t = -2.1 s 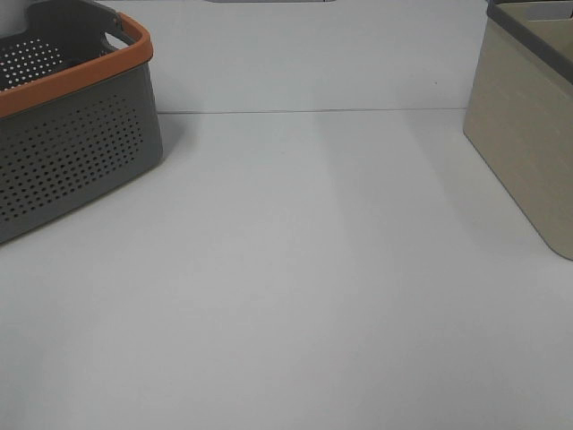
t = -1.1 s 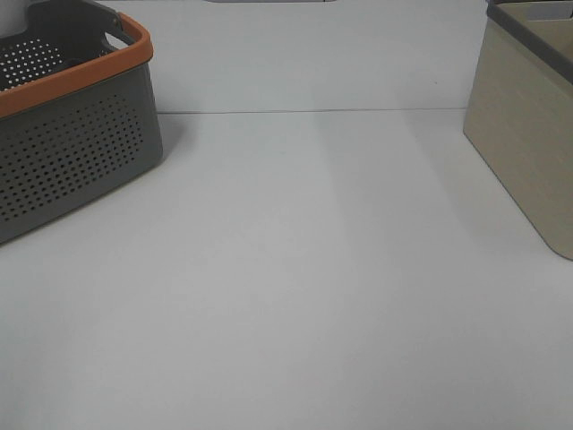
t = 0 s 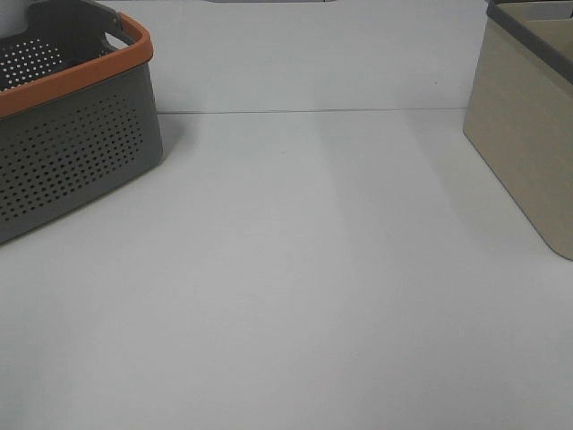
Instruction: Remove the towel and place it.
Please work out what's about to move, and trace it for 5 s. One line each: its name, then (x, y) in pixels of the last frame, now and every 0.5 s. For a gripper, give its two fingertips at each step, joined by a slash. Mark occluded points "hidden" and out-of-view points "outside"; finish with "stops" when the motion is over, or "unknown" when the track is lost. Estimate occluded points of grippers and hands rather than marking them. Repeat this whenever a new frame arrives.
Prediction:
dark grey towel: (52, 90) (52, 90) (52, 90) (52, 90) (52, 90) (52, 90) (52, 90) (52, 90) (52, 90) (41, 84) (26, 75)

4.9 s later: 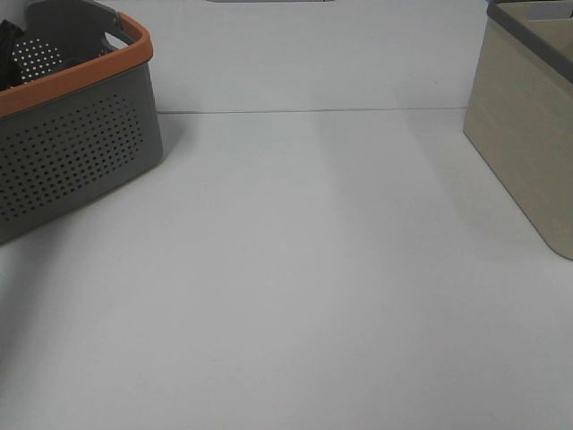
dark grey towel: (27, 76) (25, 73) (32, 62) (69, 35) (121, 23) (174, 19) (228, 50) (283, 80) (306, 92) (286, 82) (289, 79)
right gripper: outside outside outside outside outside outside outside (411, 134)/(411, 115) (354, 145)/(356, 125) (259, 163)/(272, 143) (207, 148)/(250, 129)

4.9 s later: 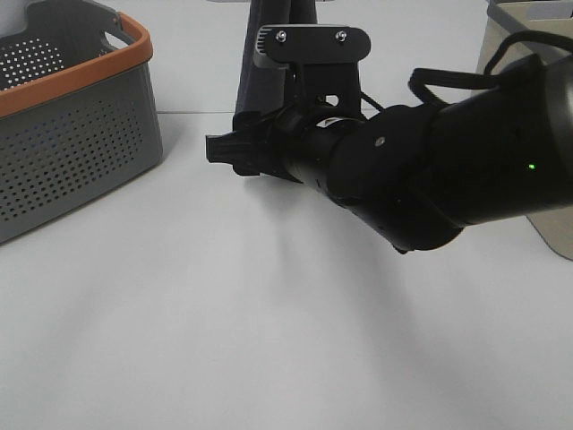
dark grey towel: (278, 79) (321, 79) (318, 79) (307, 77) (302, 76) (303, 76) (282, 77) (266, 83) (327, 89) (316, 85) (315, 133)
right gripper: (209, 152)/(246, 130) (201, 137)/(259, 126) (227, 154)/(288, 141) (237, 147)/(297, 138) (242, 136)/(299, 132) (252, 140)/(300, 136) (252, 158)/(257, 146) (354, 123)/(350, 111) (472, 30)/(474, 22) (458, 22)/(462, 15) (445, 112)/(449, 103)

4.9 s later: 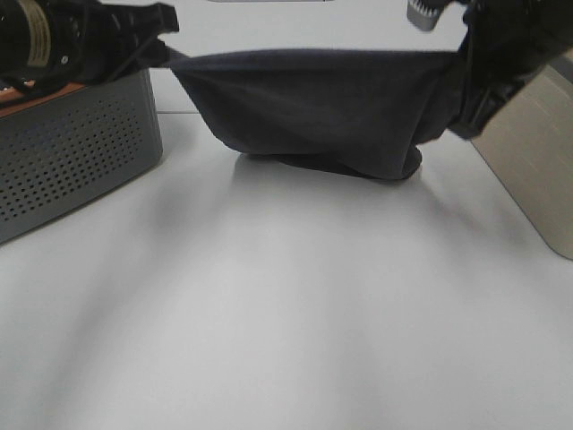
dark grey towel: (318, 109) (307, 197) (304, 236) (309, 256) stops
left gripper: (175, 56)/(172, 64) (153, 186)/(150, 195) (127, 228)/(132, 244) (140, 218)/(147, 233) (118, 81)/(122, 96) outside outside outside outside outside outside
right gripper: (450, 70)/(455, 61) (429, 229)/(434, 219) (420, 300)/(427, 278) (416, 306)/(444, 279) (452, 179)/(461, 157) (497, 66)/(490, 48) (503, 19)/(496, 9) outside outside outside outside

